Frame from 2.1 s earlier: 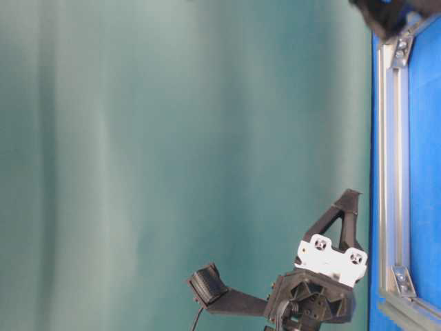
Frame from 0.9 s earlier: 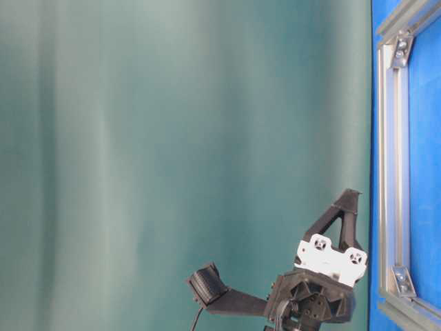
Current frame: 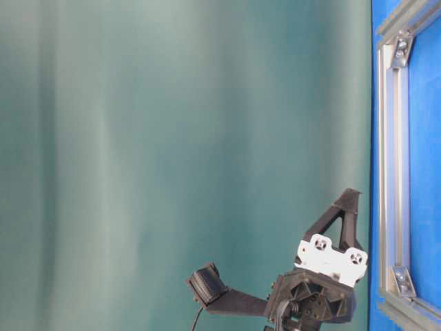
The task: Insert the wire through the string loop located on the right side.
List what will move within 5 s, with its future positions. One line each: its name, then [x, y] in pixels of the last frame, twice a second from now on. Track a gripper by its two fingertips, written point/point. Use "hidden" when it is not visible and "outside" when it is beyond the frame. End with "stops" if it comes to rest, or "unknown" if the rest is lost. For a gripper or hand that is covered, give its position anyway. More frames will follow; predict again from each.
left gripper: [354, 190]/[354, 190] [354, 190]/[354, 190] [353, 189]/[353, 189] [353, 189]/[352, 189] [353, 189]/[352, 189] [352, 188]/[351, 188] [355, 184]/[354, 185] [360, 179]/[360, 179] [426, 166]/[423, 166] [411, 126]/[408, 126] [412, 23]/[410, 23]

